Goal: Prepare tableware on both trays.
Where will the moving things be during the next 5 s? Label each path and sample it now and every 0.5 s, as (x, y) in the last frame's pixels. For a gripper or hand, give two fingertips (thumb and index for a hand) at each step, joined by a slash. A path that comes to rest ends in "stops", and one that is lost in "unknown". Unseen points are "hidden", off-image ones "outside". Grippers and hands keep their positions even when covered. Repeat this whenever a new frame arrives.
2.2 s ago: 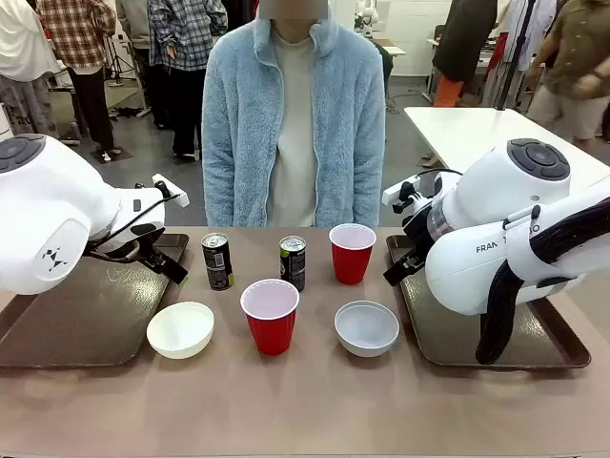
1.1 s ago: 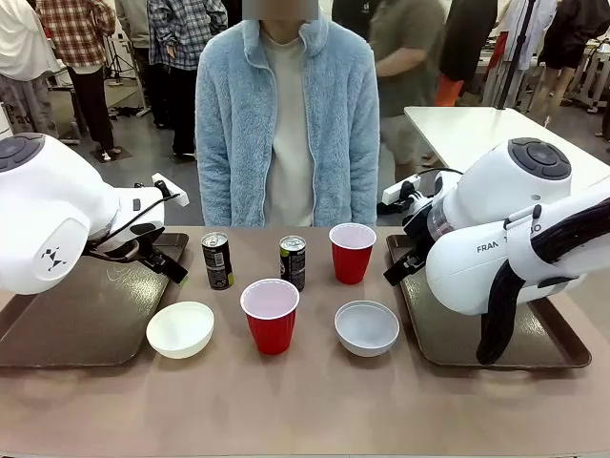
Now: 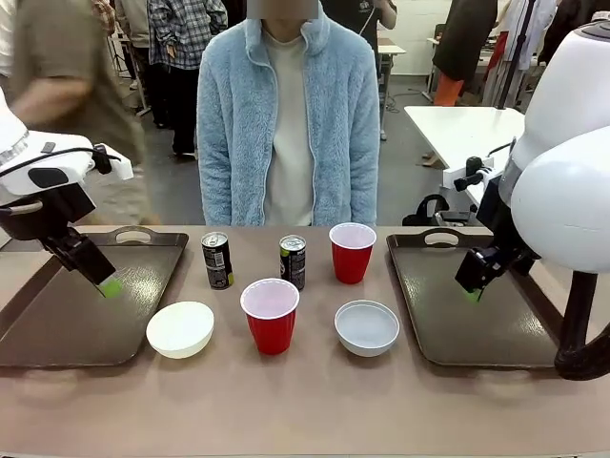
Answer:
black Pepsi can: (217, 260) (217, 260) (217, 260) (217, 260) (217, 260) (217, 260) (238, 203) (259, 145) (191, 180) (122, 216) (80, 239)
hand on the left: outside outside outside (226, 227)/(219, 235) (230, 205)/(222, 220) (234, 226)/(195, 251) (258, 192)/(233, 211) (282, 157)/(271, 171) (208, 188)/(189, 193) (134, 219)/(106, 216) (94, 229)/(68, 221)
robot's left gripper: (115, 295)/(83, 270) (124, 263)/(105, 262) (40, 225)/(32, 254) outside stops
robot's right gripper: (517, 274)/(470, 297) (520, 274)/(480, 273) outside/(586, 258) outside outside outside (608, 273)/(559, 244) (509, 251)/(448, 247) (434, 285)/(382, 279) (438, 289)/(386, 283) (421, 325)/(371, 324)

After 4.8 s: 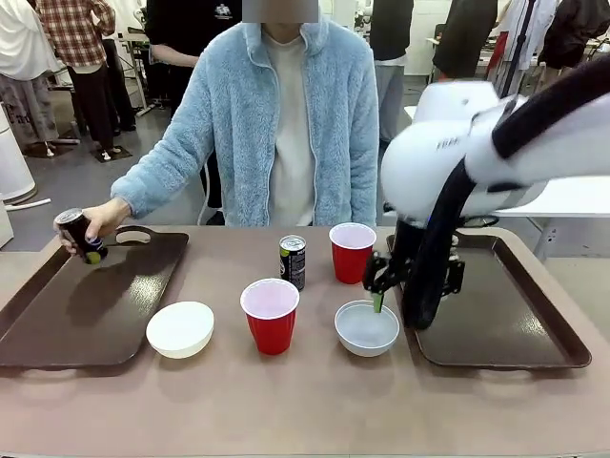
red plastic cup: (352, 253) (352, 253) (352, 253) (352, 253) (352, 253) (352, 253) (351, 253) (351, 253) (425, 247) (458, 258) (459, 258)
grey bowl: (367, 328) (367, 328) (364, 329) (358, 330) (358, 323) (383, 283) (429, 267) (476, 265) (472, 300) (492, 345) (488, 328)
hand on the left: (90, 238)/(57, 229) (101, 217)/(84, 209) (108, 205)/(100, 198) outside outside outside outside outside outside outside outside
hand on the right: outside outside outside outside outside outside (334, 220)/(345, 231) (336, 239)/(372, 256) (400, 241)/(454, 242) (431, 255)/(479, 257) (435, 227)/(448, 226)
robot's right gripper: (429, 310)/(378, 308) (405, 334)/(368, 333) (386, 338)/(375, 338) (381, 334)/(378, 334) (387, 329)/(385, 329) (405, 276)/(403, 275) (468, 269)/(466, 268) (506, 271)/(504, 270) (503, 305)/(500, 305) (531, 347)/(528, 347) (527, 338)/(525, 338)

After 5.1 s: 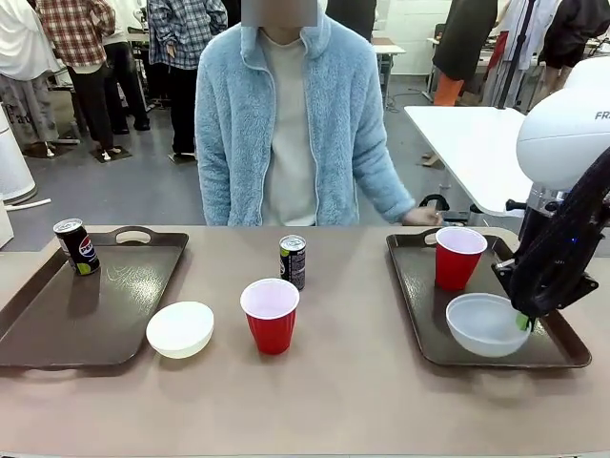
red plastic cup: (270, 316) (270, 316) (270, 316) (270, 316) (270, 316) (270, 316) (270, 316) (271, 316) (266, 289) (250, 171) (255, 114)
grey bowl: (487, 324) (480, 312) (470, 311) stops
hand on the left: outside outside outside outside outside (225, 200)/(221, 219) (270, 261)/(234, 305) (283, 286)/(249, 324) (280, 269)/(246, 302) (276, 187)/(242, 201) (281, 133)/(270, 139)
robot's left gripper: outside outside outside outside outside outside outside outside (35, 220)/outside (95, 252)/(41, 252) (136, 274)/(86, 273)
robot's right gripper: (525, 330)/(522, 330) (509, 319)/(506, 318) (518, 323)/(479, 312) (529, 308)/(478, 296) (552, 287)/(493, 281) (554, 287)/(494, 280) (554, 287)/(494, 280) (571, 278)/(513, 259) outside outside outside

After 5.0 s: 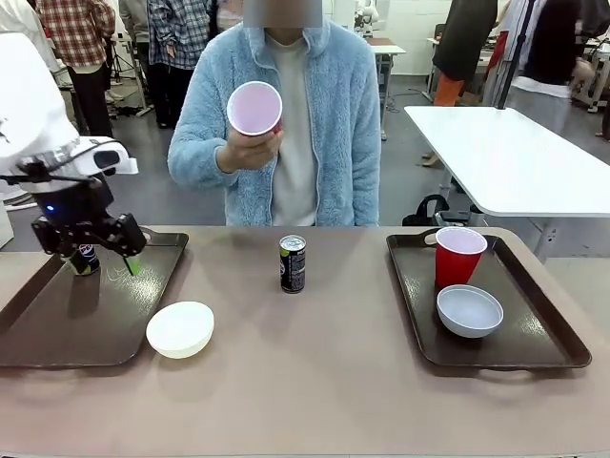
red plastic cup: (255, 114) (184, 205) (62, 276) (50, 282) stops
white bowl: (180, 330) (180, 330) (180, 330) (180, 330) (180, 330) (180, 330) (180, 330) (180, 330) (181, 330) (175, 312) (167, 290)
hand on the left: (281, 133)/(270, 139) (194, 192)/(163, 206) (87, 274)/(49, 259) (87, 281)/(46, 262) outside outside outside outside outside outside outside
hand on the right: outside outside outside outside outside outside outside outside (336, 203)/(338, 214) (316, 223)/(319, 236) (290, 248)/(295, 264)
robot's left gripper: (136, 274)/(86, 273) (153, 278)/(108, 273) (58, 330)/(15, 317) (90, 314)/(45, 305) (157, 311)/(110, 301) (175, 309)/(127, 306) (177, 316)/(129, 311) (176, 334)/(143, 330) (174, 331)/(156, 329) (167, 332)/(163, 331) (152, 306)/(151, 306)

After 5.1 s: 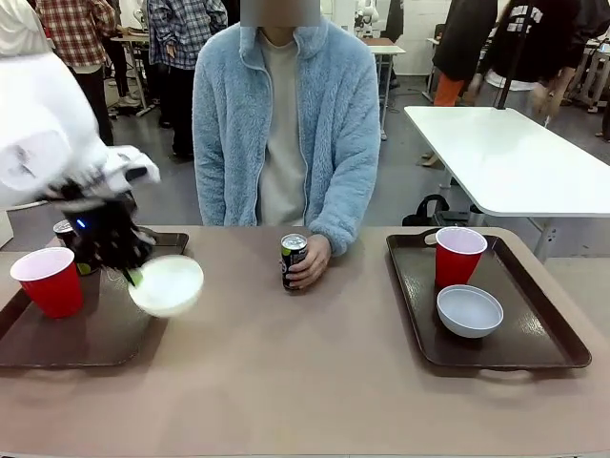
black Pepsi can: (295, 262) (377, 247) (423, 252) (428, 256) stops
red plastic cup: (459, 258) (459, 258) (468, 256) (474, 256) stops
white bowl: (166, 285) (112, 267) (100, 295) (106, 314) (110, 320) stops
hand on the right: (285, 253)/(290, 269) (360, 249)/(381, 252) (405, 256)/(434, 256) (415, 235)/(434, 233) (418, 209)/(429, 206) outside outside outside outside outside outside
robot's left gripper: (142, 288)/(140, 288) (76, 260)/(74, 260) (70, 302)/(69, 302) (83, 310)/(82, 310) (96, 317)/(73, 316) (95, 305)/(66, 303) (102, 284)/(52, 282) (97, 264)/(45, 262) stops

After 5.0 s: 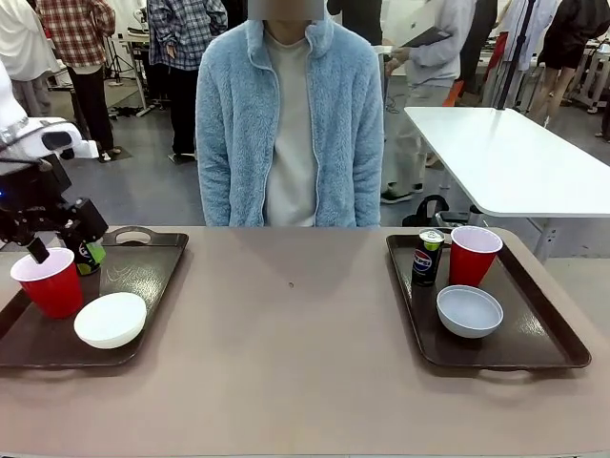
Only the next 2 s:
robot's left gripper: (99, 262)/(48, 261) (55, 186)/(25, 214) outside outside outside

